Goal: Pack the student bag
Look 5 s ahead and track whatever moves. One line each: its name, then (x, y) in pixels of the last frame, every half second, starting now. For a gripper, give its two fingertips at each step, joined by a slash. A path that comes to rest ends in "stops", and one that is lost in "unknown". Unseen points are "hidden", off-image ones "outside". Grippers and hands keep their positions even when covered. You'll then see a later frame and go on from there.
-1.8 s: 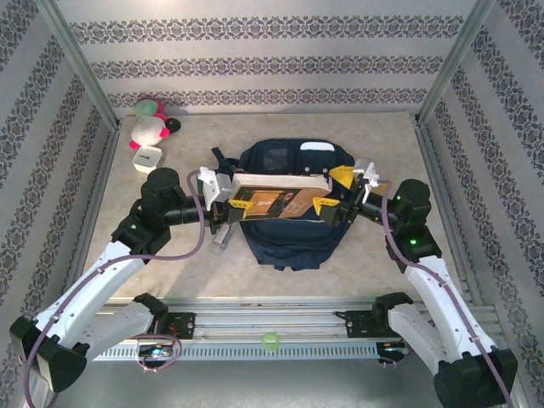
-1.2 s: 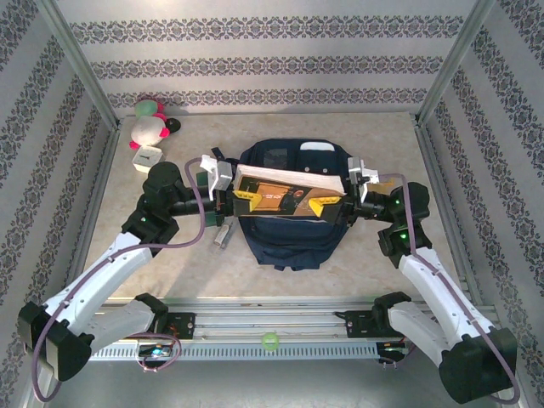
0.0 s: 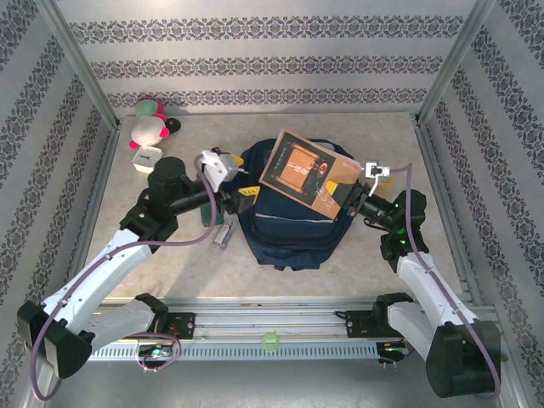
orange and black book: (310, 174) (333, 192) (350, 196) (360, 194) (376, 190) (365, 198) (329, 201) (302, 179) (288, 169) (286, 169) hidden
navy blue backpack: (292, 201) (292, 201) (292, 201) (291, 196) (292, 191) (289, 186) (285, 182) stops
robot's left gripper: (244, 163)/(259, 188) (274, 207)/(278, 232) (292, 210)/(293, 236) (289, 216)/(290, 234) (293, 189)/(293, 189) (286, 158)/(287, 158) (291, 159)/(291, 160) (292, 155)/(292, 155) (290, 151)/(290, 151) stops
robot's right gripper: (328, 182)/(329, 182) (347, 204)/(349, 206) (360, 201)/(362, 203) (364, 204)/(366, 206) (382, 194)/(384, 197) (388, 205)/(389, 208) (334, 211)/(335, 214) (308, 192)/(309, 195) (295, 176)/(296, 179) (299, 184)/(301, 192) (296, 181)/(296, 181)

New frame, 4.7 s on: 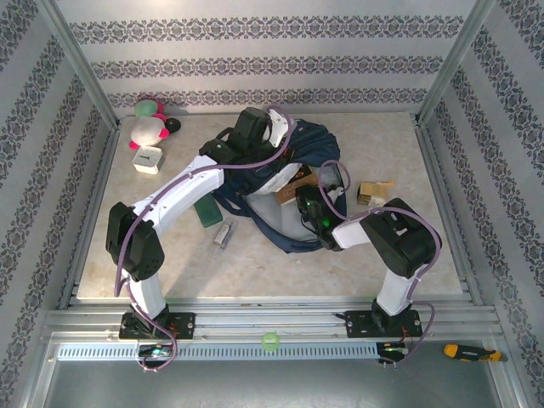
navy blue backpack: (285, 184) (284, 185) (284, 187) (283, 189) (283, 196) (284, 200) (285, 197) (287, 195) (291, 190) stops
robot's left gripper: (289, 151)/(290, 151) (289, 151)/(289, 151) (287, 154)/(287, 154) (286, 192)/(286, 192) (286, 221)/(287, 225) (248, 183)/(265, 194) (208, 202)/(225, 199) (208, 206)/(224, 201) (217, 204)/(230, 202) (231, 203)/(241, 204) (241, 204)/(244, 206)
robot's right gripper: (300, 189)/(300, 191) (294, 177)/(295, 182) (304, 195)/(307, 205) (346, 186)/(353, 195) (330, 189)/(340, 193) (286, 230)/(297, 215) (267, 258)/(274, 238) (270, 249)/(270, 249) (298, 209)/(298, 209) stops

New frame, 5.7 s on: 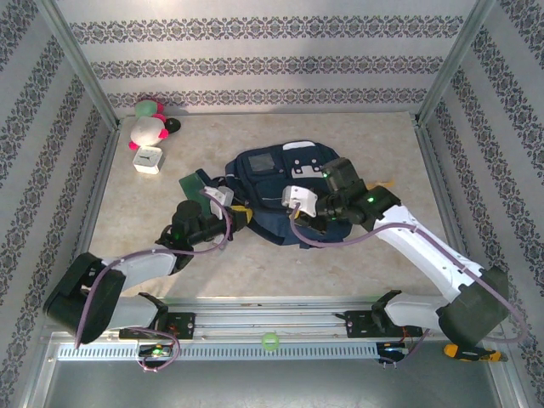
robot's left gripper: (251, 211)/(251, 211) (253, 224)/(253, 224) (246, 236)/(246, 236) (251, 244)/(251, 244) (271, 254)/(272, 254) (270, 245)/(281, 259) (251, 224)/(255, 247) (263, 235)/(263, 252) (270, 229)/(270, 248) (272, 239)/(272, 242) (273, 241)/(273, 242)
robot's right gripper: (292, 215)/(292, 215) (275, 218)/(279, 210) (296, 225)/(312, 224) (294, 238)/(305, 240) (296, 233)/(306, 237) (296, 226)/(309, 230) (304, 214)/(317, 215) (291, 242)/(300, 242) (286, 248)/(295, 248) (285, 249)/(294, 250) (279, 246)/(288, 247)

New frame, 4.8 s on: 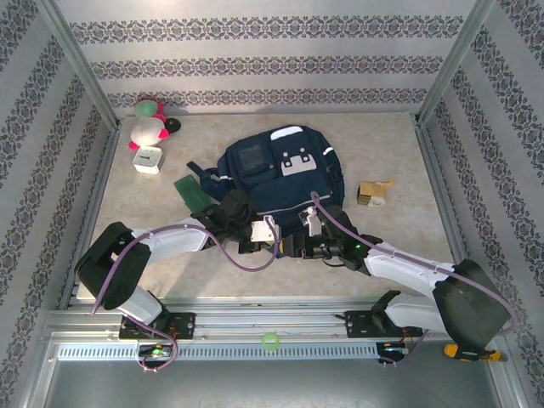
navy blue backpack: (281, 189) (281, 189) (281, 190) (278, 190) (274, 193) (272, 194) (268, 196) (266, 197) (263, 200) (258, 207) (262, 206)
green rectangular case: (197, 201) (197, 201) (197, 201) (196, 201) (196, 201) (196, 201) (196, 201) (193, 201) (191, 201) (184, 203) (184, 204)
robot's left gripper: (273, 241)/(273, 242) (274, 241)/(274, 242) (273, 240)/(273, 240) (261, 233)/(261, 233) (273, 228)/(275, 251) (285, 234)/(285, 237) (263, 236)/(263, 238) (282, 222)/(288, 243) (285, 227)/(285, 227) (279, 237)/(279, 238) (289, 224)/(293, 238)
robot's right gripper: (280, 247)/(289, 248) (281, 245)/(289, 245) (294, 241)/(294, 241) (314, 232)/(314, 232) (299, 242)/(299, 242) (298, 241)/(298, 241) (313, 228)/(313, 228) (304, 233)/(304, 233) (309, 225)/(309, 225) (318, 213)/(318, 213) (329, 190)/(340, 197)

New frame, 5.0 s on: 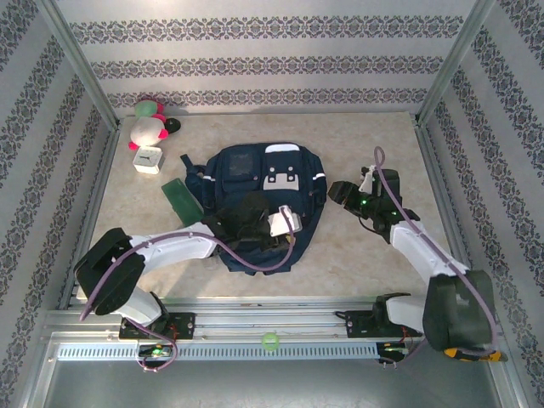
navy blue backpack: (262, 206) (264, 207) (269, 197) (277, 191) (280, 189) (280, 189) (279, 187) (277, 184) (272, 187) (267, 195) (264, 203)
robot's left gripper: (290, 223)/(293, 238) (223, 190)/(242, 192) (232, 211)/(245, 210) (234, 193)/(252, 192) (191, 197)/(213, 189) (253, 190)/(272, 196) (302, 194)/(309, 217) (303, 198)/(308, 218) (301, 202)/(301, 202) (284, 196)/(285, 197) (284, 210)/(284, 211)
robot's right gripper: (330, 190)/(340, 197) (297, 223)/(311, 227) (310, 217)/(319, 221) (323, 192)/(336, 199) (305, 163)/(320, 170) (327, 188)/(341, 196) (340, 192)/(353, 201) (344, 192)/(356, 202) (342, 190)/(353, 198) (329, 163)/(342, 163) (321, 190)/(325, 177)

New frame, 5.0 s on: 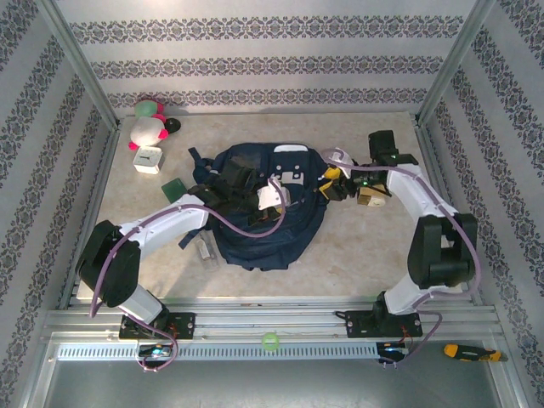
robot's left gripper: (284, 210)/(284, 211) (286, 212)/(286, 213) (286, 212)/(286, 213) (287, 211)/(287, 212) (287, 207)/(287, 208) (288, 208)/(288, 209) (288, 208)/(288, 209) (287, 205)/(288, 206) (289, 194)/(289, 195) (295, 194)/(295, 195) (296, 194)/(296, 195)
robot's right gripper: (321, 190)/(325, 177) (322, 206)/(323, 194) (320, 205)/(320, 195) (318, 195)/(320, 187) (321, 189)/(321, 189) (321, 192)/(324, 181) (318, 194)/(319, 188) (320, 192)/(320, 192) (316, 201)/(316, 201) (311, 216)/(311, 214) (305, 218)/(308, 213)

